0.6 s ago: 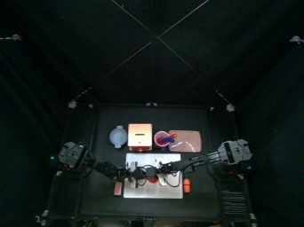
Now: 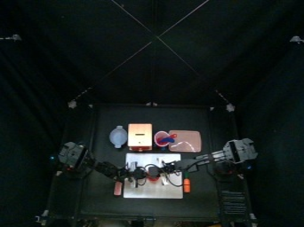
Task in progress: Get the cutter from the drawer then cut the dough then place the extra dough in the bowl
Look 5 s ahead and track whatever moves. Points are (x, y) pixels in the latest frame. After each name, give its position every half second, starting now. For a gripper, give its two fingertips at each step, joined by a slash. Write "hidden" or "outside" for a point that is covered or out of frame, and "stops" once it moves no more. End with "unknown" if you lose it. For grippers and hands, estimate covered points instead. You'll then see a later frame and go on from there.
red dough ring: (153, 175) (153, 175) (153, 175) (153, 175) (153, 175) (153, 175) (154, 174) (154, 172) (148, 155) (134, 143) (125, 138)
red dough cutter: (153, 174) (160, 172) (167, 169) (172, 167) (172, 167) (172, 167) (172, 167) (172, 167) (172, 167) (172, 167) hidden
left gripper: (148, 173)/(147, 176) (149, 171)/(148, 174) (150, 169)/(149, 173) (151, 167)/(150, 172) (152, 166)/(151, 174) (150, 169)/(149, 175) (150, 171)/(149, 173) (152, 168)/(151, 171) (149, 152)/(148, 154) (135, 138)/(135, 141) (126, 135)/(127, 137)
right gripper: (153, 172)/(154, 175) (160, 169)/(160, 173) (166, 167)/(166, 171) (170, 165)/(171, 169) (170, 165)/(171, 169) (170, 165)/(171, 169) (170, 165)/(171, 169) (170, 165)/(171, 169) (170, 165)/(171, 169) (170, 165)/(170, 168) (167, 164)/(168, 168)

